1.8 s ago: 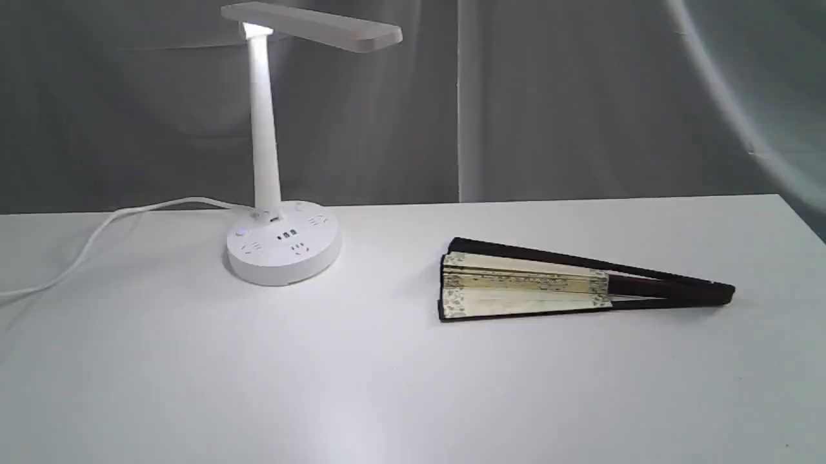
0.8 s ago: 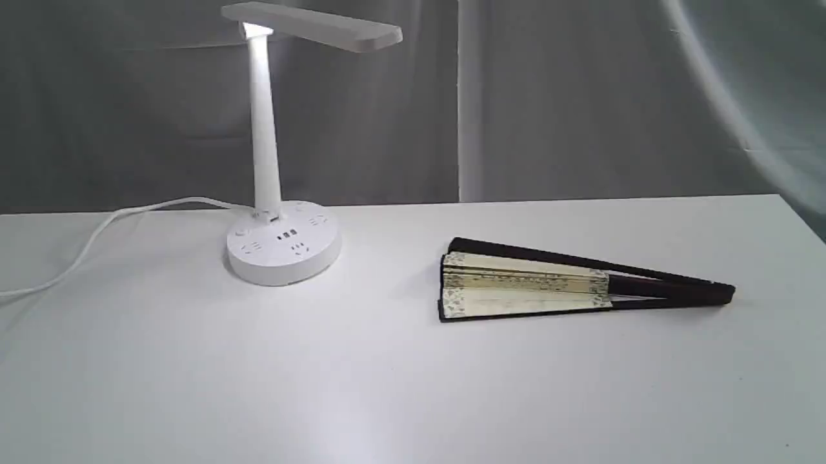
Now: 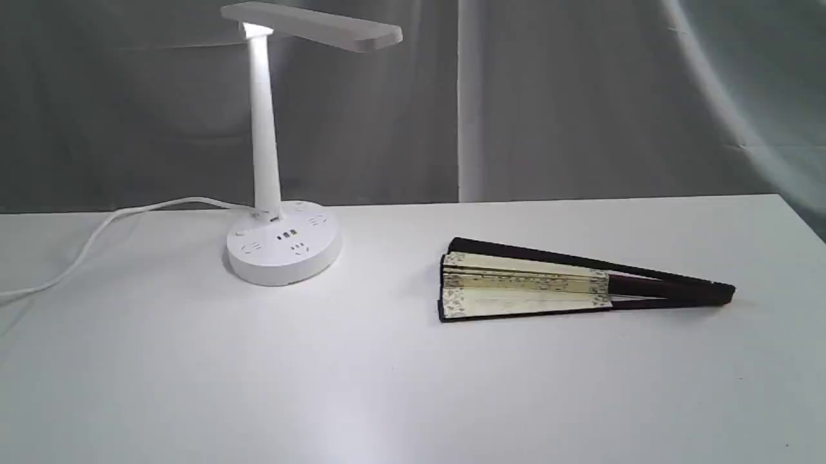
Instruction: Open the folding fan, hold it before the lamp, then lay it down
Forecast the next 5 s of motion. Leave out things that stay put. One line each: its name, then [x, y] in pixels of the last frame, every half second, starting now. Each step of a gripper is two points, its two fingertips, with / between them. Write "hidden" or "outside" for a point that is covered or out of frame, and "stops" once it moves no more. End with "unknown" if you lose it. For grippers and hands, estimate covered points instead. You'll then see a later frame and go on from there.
paper folding fan: [563, 282] [563, 282] [563, 282] [563, 282] [563, 282] [563, 286] [563, 297] [529, 328] [507, 347] stops
robot's left gripper: outside outside [13, 357]/[18, 357] [83, 370]/[87, 370] [83, 371]/[87, 371] [79, 371]/[82, 371] [79, 371]/[82, 371] [79, 371]/[82, 371] [89, 371]/[92, 370] [89, 367]/[93, 366] [89, 363]/[93, 363]
robot's right gripper: outside [765, 229]/[798, 233] [675, 242]/[715, 245] [616, 260]/[652, 258] [558, 266]/[583, 255] [545, 284]/[565, 266] [540, 298]/[565, 289] [496, 321]/[526, 317] [490, 278]/[521, 278] [536, 296]/[566, 307] [509, 321]/[535, 335]

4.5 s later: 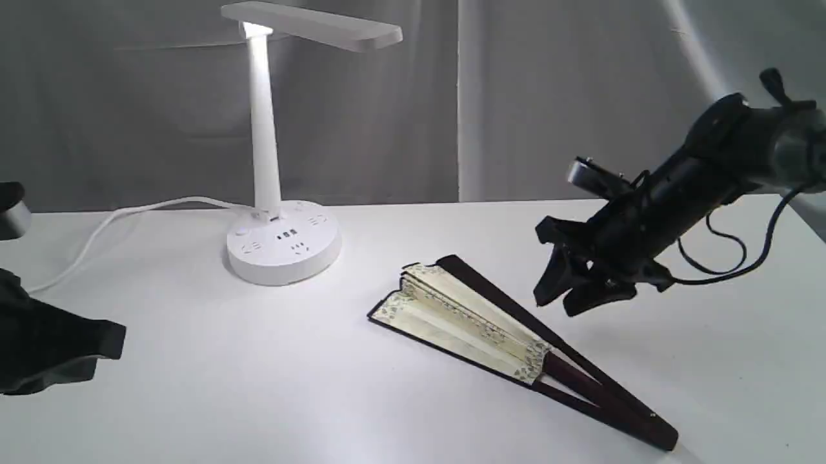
paper folding fan: [507, 347] [506, 347] [480, 335] [468, 320] [471, 305] [460, 314] [453, 311] [457, 300] [460, 293] stops
robot's left gripper: [89, 367]/[93, 366] [89, 363]/[93, 363] [89, 363]/[93, 363] [90, 363]/[94, 363] [72, 364]/[119, 363] [107, 365]/[141, 365] [200, 326]/[229, 334] [221, 244]/[251, 250] [274, 233]/[278, 233] [296, 277]/[299, 276] [306, 324]/[332, 310]
robot's right gripper: [536, 296]/[566, 307] [509, 321]/[535, 335] [488, 319]/[496, 324] [476, 294]/[480, 298] [483, 280]/[487, 283] [485, 295]/[489, 298] [486, 306]/[489, 310] [484, 291]/[487, 295] [487, 286]/[491, 290] stops

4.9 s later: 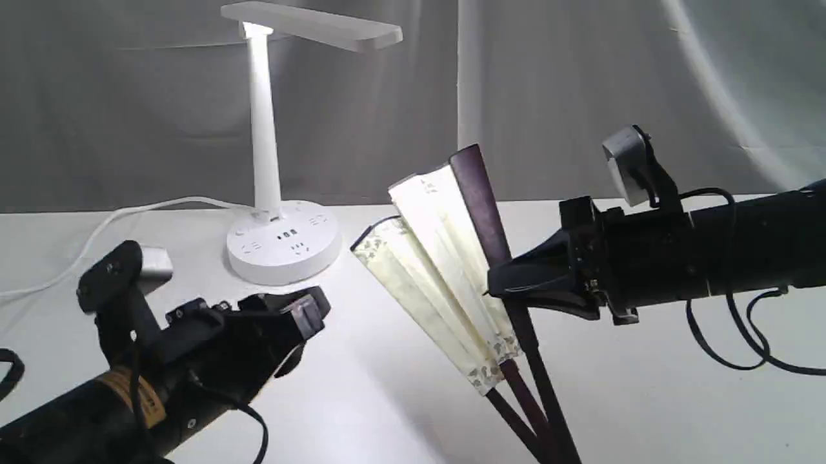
paper folding fan: [462, 293] [463, 293] [463, 294] [465, 290] [467, 286] [466, 284] [456, 290] [452, 293] [452, 299] [459, 313] [474, 335]
robot's left gripper: [301, 308]/[327, 296] [353, 353]/[381, 337] [386, 334]/[399, 296] [399, 323]/[400, 281] [386, 314]/[389, 274] [399, 276]/[400, 237] [402, 269]/[403, 249] [406, 258]/[406, 253] [411, 263]/[411, 258] [420, 271]/[420, 269] [436, 295]/[436, 294]
robot's right gripper: [488, 285]/[492, 289] [488, 285]/[492, 289] [489, 286]/[492, 290] [489, 288]/[493, 292] [502, 277]/[506, 280] [490, 271]/[493, 275] [475, 274]/[478, 278] [477, 289]/[480, 294] [477, 293]/[480, 297] [471, 289]/[489, 308] [481, 260]/[503, 282]

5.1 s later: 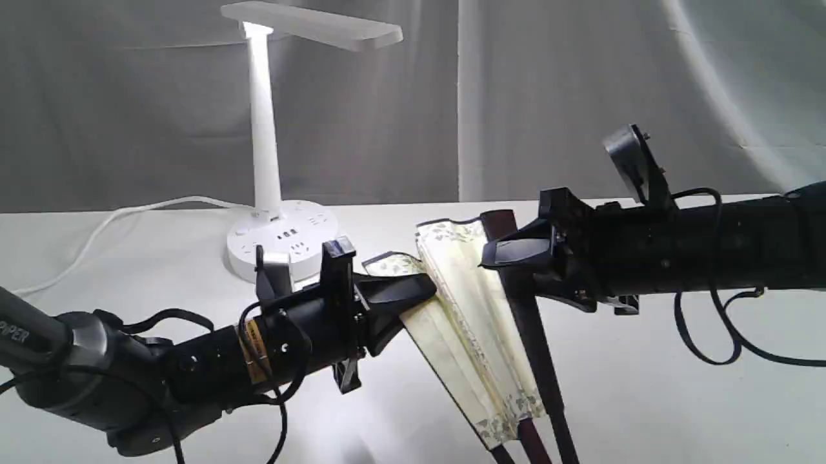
paper folding fan: [478, 339] [474, 330] [470, 321] [472, 307] [484, 290] [482, 267] [480, 245] [493, 241] [481, 228] [466, 216] [448, 198]
robot's left gripper: [437, 295]/[437, 294] [429, 286]/[429, 284] [402, 276]/[403, 275] [387, 268]/[387, 267] [346, 248]/[346, 247] [302, 260]/[302, 259] [275, 244]/[275, 243] [278, 278]/[277, 276] [251, 260]/[251, 259] [214, 264]/[213, 262] [195, 244]/[194, 243]
robot's right gripper: [482, 255]/[504, 278] [490, 255]/[495, 261] [509, 247]/[514, 253] [534, 244]/[539, 250] [606, 227]/[613, 236] [661, 215]/[667, 225] [674, 207]/[679, 219] [716, 195]/[721, 207] [746, 187]/[748, 200] [733, 189]/[735, 202] [733, 174]/[733, 187]

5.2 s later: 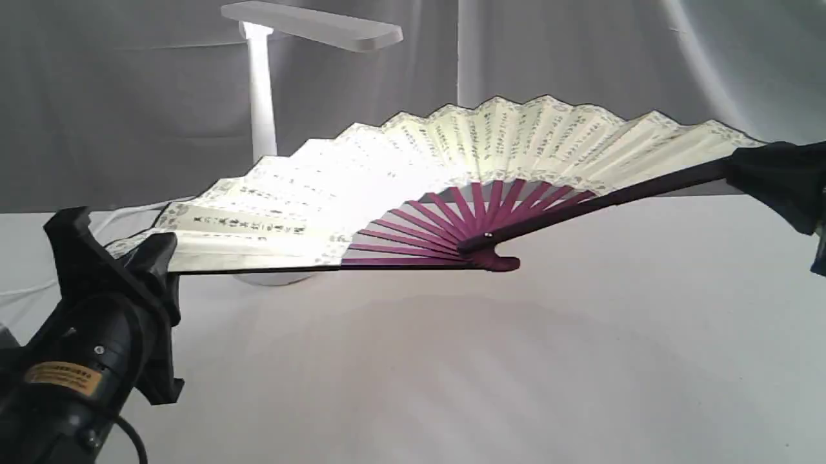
paper folding fan: [439, 189] [403, 174] [385, 176] [383, 174] [374, 166] [367, 164] [365, 165] [366, 165] [377, 184] [407, 206] [448, 230]
robot's left gripper: [173, 245]/[172, 243] [122, 234]/[121, 232] [91, 233]/[90, 231] [90, 235]/[89, 233] [70, 220]/[68, 218] [61, 224]/[60, 222] [62, 224]/[61, 222] [64, 224]/[63, 222] [67, 224]/[65, 221] [113, 276]/[112, 274] [173, 283]/[173, 281]
robot's right gripper: [731, 164]/[730, 176] [707, 140]/[706, 153] [696, 145]/[695, 157] [695, 145]/[694, 157] [694, 141]/[693, 154] [691, 143]/[690, 156] [690, 145]/[689, 158] [690, 145]/[689, 158] [689, 150]/[688, 162] [688, 203]/[691, 216] [705, 218]/[711, 232]

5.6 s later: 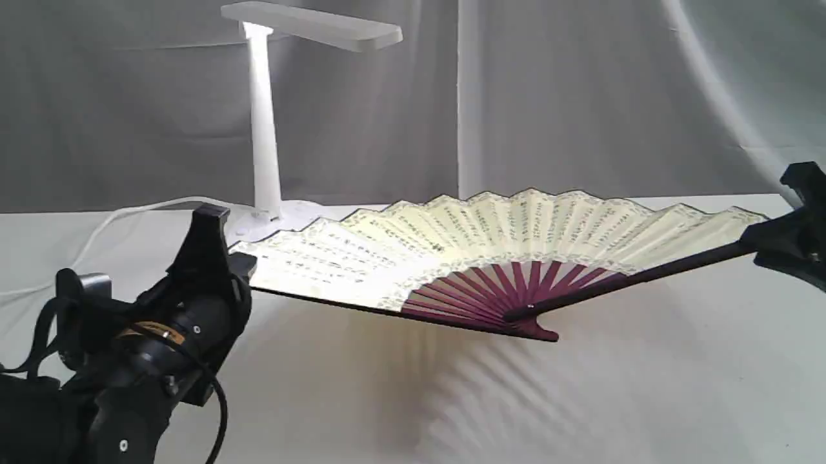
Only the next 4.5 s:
paper folding fan: [498, 258] [515, 269] [530, 265] [554, 290] [581, 322] [576, 324] [565, 317] stops
robot's left gripper: [254, 267]/[254, 266] [282, 267]/[282, 265] [306, 261]/[306, 259] [330, 289]/[330, 288] [364, 305]/[366, 300] [346, 325]/[382, 274] [246, 288]/[302, 252] [176, 299]/[196, 294] [109, 320]/[109, 320] [69, 384]/[69, 384]
robot's right gripper: [742, 242]/[754, 258] [754, 249]/[771, 267] [755, 260]/[791, 286] [754, 259]/[799, 291] [733, 259]/[774, 291] [719, 259]/[756, 292] [712, 260]/[748, 293] [668, 311]/[702, 326] [714, 329]/[719, 329] [783, 320]/[783, 320]

